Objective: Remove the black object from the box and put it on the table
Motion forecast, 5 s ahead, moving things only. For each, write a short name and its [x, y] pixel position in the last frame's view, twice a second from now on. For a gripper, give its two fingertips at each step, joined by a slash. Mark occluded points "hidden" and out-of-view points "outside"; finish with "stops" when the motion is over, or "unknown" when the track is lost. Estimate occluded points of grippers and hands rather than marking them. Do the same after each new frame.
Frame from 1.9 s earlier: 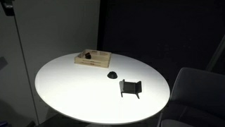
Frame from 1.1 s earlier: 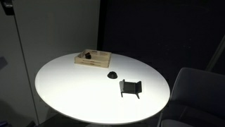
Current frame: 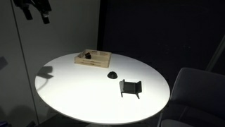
gripper: [47, 24]/[31, 20] [71, 31]/[55, 28] [84, 34]/[68, 31] [84, 34]/[68, 31] [85, 37]/[70, 34] [90, 39]/[77, 37] [92, 40]/[80, 38] [91, 43]/[79, 40] [91, 43]/[79, 41] [89, 44]/[78, 42] [90, 49]/[79, 48]

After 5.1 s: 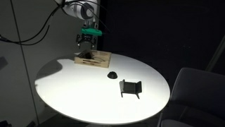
black round plastic part: [88, 56] [88, 56] [88, 56] [88, 56] [88, 56] [88, 56] [89, 55] [88, 51] [87, 45] [84, 40] [81, 37]
gripper: [91, 49]/[80, 49] [93, 52]/[83, 52] [92, 53]/[83, 54] [92, 53]/[83, 55] [92, 54]/[83, 56] [90, 56]/[85, 57] [90, 55]/[86, 56] [89, 52]/[86, 53] [89, 45]/[84, 45] [86, 40]/[81, 40] [82, 37]/[78, 37]

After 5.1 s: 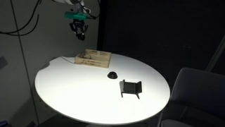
black round plastic part: [81, 37] [78, 39] [76, 45] [79, 51] [85, 58] [92, 64] [98, 69] [103, 75] [107, 79] [109, 80] [109, 81]
gripper: [82, 37]/[77, 36] [78, 39]/[73, 38] [76, 45]/[71, 43] [78, 51]/[73, 49] [84, 59]/[79, 58] [92, 65]/[86, 64] [98, 69]/[93, 68] [101, 76]/[96, 73] [103, 80]/[99, 77] [106, 82]/[102, 79] [109, 82]/[100, 76]

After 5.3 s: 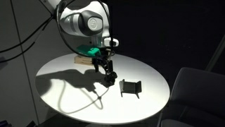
gripper: [107, 78]/[97, 72] [94, 62]/[86, 58] [81, 48]/[73, 45] [75, 41]/[67, 39] [74, 40]/[65, 38] [74, 42]/[65, 39] [79, 46]/[70, 45] [75, 46]/[67, 44] [70, 38]/[63, 36] [68, 37]/[61, 34] [75, 37]/[63, 34]

